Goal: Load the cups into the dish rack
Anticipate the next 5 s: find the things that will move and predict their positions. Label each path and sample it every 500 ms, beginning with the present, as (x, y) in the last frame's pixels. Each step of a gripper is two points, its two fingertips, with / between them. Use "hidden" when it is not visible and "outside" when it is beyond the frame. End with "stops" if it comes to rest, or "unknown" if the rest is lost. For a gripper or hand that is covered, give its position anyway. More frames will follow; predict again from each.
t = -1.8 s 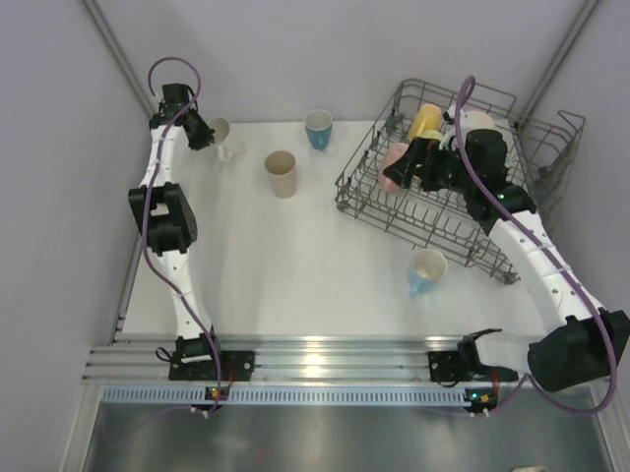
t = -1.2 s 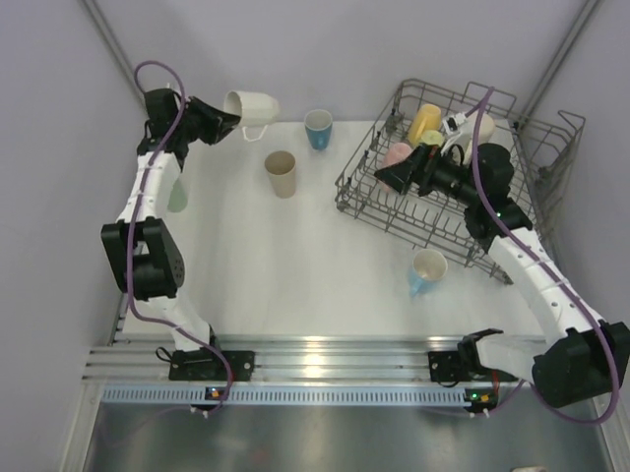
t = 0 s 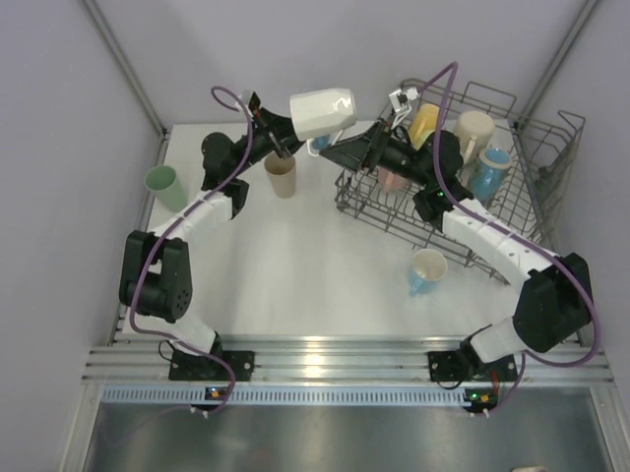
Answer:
white mug: (323, 114) (326, 120) (338, 129) (392, 146) (454, 166) (459, 178) hidden hidden (449, 193) stops
robot's left gripper: (318, 123)/(317, 121) (323, 129)/(323, 128) (328, 144)/(323, 130) (323, 152)/(328, 135) (292, 158)/(313, 147) (287, 164)/(310, 154) (285, 164)/(308, 154) (282, 165)/(305, 155) (281, 168)/(304, 157) (278, 168)/(301, 157) (269, 167)/(292, 155)
robot's right gripper: (320, 151)/(326, 147) (311, 151)/(313, 151) (318, 159)/(319, 159) (394, 145)/(397, 146) (453, 186)/(457, 187) (452, 193)/(456, 194) (446, 193)/(450, 195) (443, 199)/(447, 200) (442, 205)/(446, 206) (441, 203)/(451, 207) (441, 185)/(463, 193)

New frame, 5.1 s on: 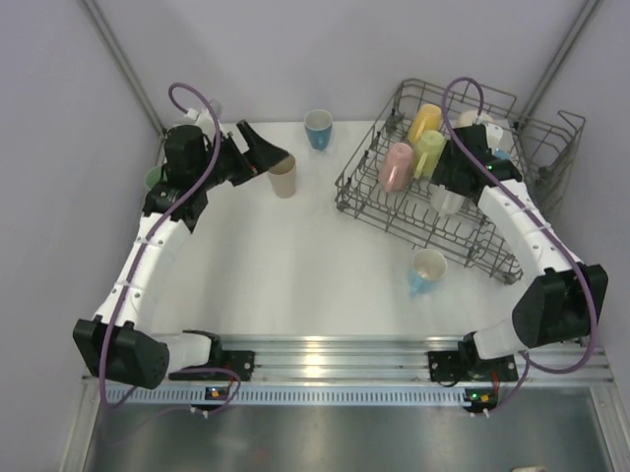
light blue mug: (427, 270) (427, 270) (427, 270) (427, 270) (427, 270) (427, 270) (427, 270) (420, 274) (395, 263) (358, 191) (345, 142)
robot's left gripper: (263, 165)/(286, 153) (232, 159)/(258, 146) (235, 126)/(260, 116) (299, 159)/(325, 161) (373, 234)/(397, 244) (393, 258)/(416, 264) (403, 256)/(425, 261) (411, 268)/(413, 269) (379, 262)/(382, 263) (339, 191)/(341, 190) (331, 136)/(332, 135)
robot's right gripper: (441, 180)/(466, 189) (424, 168)/(460, 176) (416, 158)/(450, 163) (430, 156)/(464, 167) (477, 143)/(512, 162) (487, 144)/(523, 162) (490, 147)/(527, 163) (487, 149)/(524, 165) (439, 156)/(472, 159) (404, 174)/(423, 167) (355, 191)/(368, 182)

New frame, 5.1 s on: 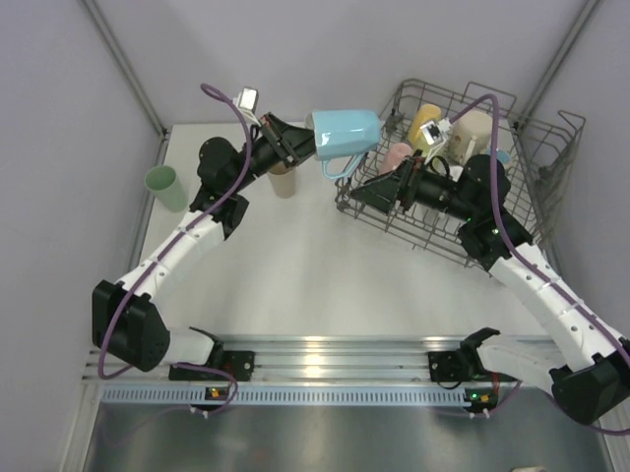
light blue mug: (345, 137) (336, 139) (332, 141) (373, 131) (396, 131) (395, 144) (392, 159) (390, 174) (388, 180) stops
robot's left gripper: (331, 133)/(331, 133) (327, 140)/(327, 139) (325, 141)/(324, 141) (326, 150)/(325, 147) (320, 162)/(326, 159) (314, 168)/(325, 166) (310, 171)/(322, 169) (306, 170)/(319, 169) stops
robot's right gripper: (351, 191)/(364, 183) (323, 181)/(333, 170) (315, 176)/(316, 174) (356, 164)/(357, 162) (402, 150)/(405, 148) (404, 174)/(406, 171) (405, 180)/(407, 177) (405, 188)/(406, 184) (404, 196)/(405, 192) stops

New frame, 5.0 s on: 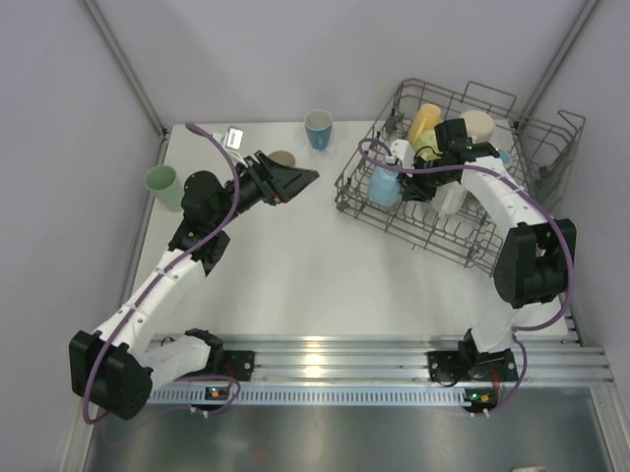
robot's left gripper: (303, 174)/(317, 171) (303, 173)/(315, 171) (303, 174)/(315, 171) (303, 175)/(316, 172) (303, 176)/(316, 173) (303, 176)/(316, 173) (302, 176)/(315, 173) (288, 171)/(309, 166) (279, 136)/(309, 133) (293, 123)/(320, 120) (291, 124)/(314, 121)
robot's right gripper: (402, 198)/(403, 194) (401, 192)/(402, 189) (397, 188)/(397, 184) (398, 196)/(399, 192) (398, 199)/(399, 196) (397, 196)/(399, 193) (400, 193)/(401, 190) (411, 168)/(421, 156) (382, 159)/(415, 148) (397, 169)/(422, 159) (400, 173)/(427, 161)

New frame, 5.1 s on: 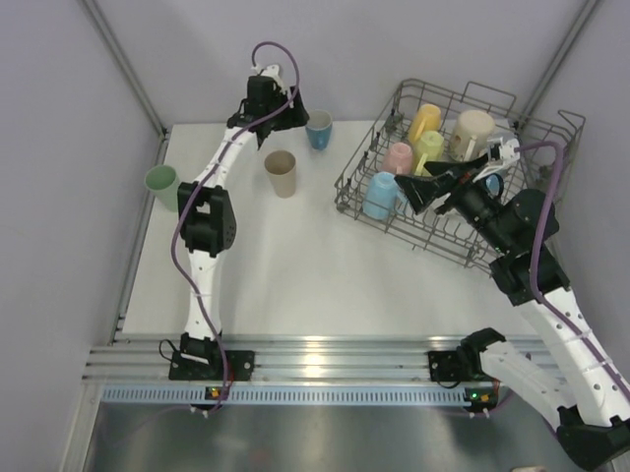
beige tumbler: (282, 174) (281, 174) (281, 175) (281, 175) (292, 162) (306, 127) (305, 128) (304, 142) (328, 147) (356, 151) (383, 155)
robot's left gripper: (285, 123)/(308, 119) (272, 130)/(294, 128) (251, 142)/(274, 140) (262, 177)/(275, 175) (274, 176)/(274, 176) (291, 128)/(291, 127) (296, 132)/(295, 132) (300, 146)/(299, 146) (306, 175)/(288, 158) (297, 176)/(304, 163) (268, 198)/(292, 192)
robot's right gripper: (399, 174)/(426, 162) (393, 175)/(421, 165) (385, 180)/(411, 173) (382, 184)/(407, 177) (379, 185)/(403, 177) (363, 166)/(379, 156) (335, 151)/(347, 139) (320, 150)/(328, 136) (335, 161)/(342, 146) (372, 152)/(394, 143) (383, 151)/(409, 144)

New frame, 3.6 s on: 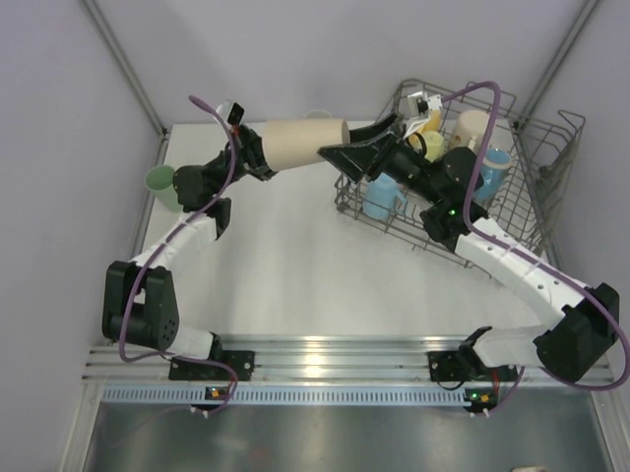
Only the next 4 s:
beige tumbler: (304, 144) (332, 148) (359, 152) (386, 155) (414, 159) (441, 163) (469, 167) (496, 171) (522, 175)
robot's left gripper: (300, 147)/(299, 147) (307, 179)/(289, 161) (289, 171)/(301, 161) (265, 198)/(290, 192) (274, 201)/(302, 202) (285, 235)/(311, 232) (283, 238)/(308, 234) (285, 233)/(309, 231) (285, 232)/(309, 231)
robot's right gripper: (320, 148)/(326, 136) (342, 160)/(351, 144) (375, 152)/(397, 144) (384, 149)/(410, 142) (440, 118)/(472, 123) (505, 126)/(532, 139) (525, 142)/(547, 157) (526, 146)/(547, 161) (524, 150)/(544, 164)

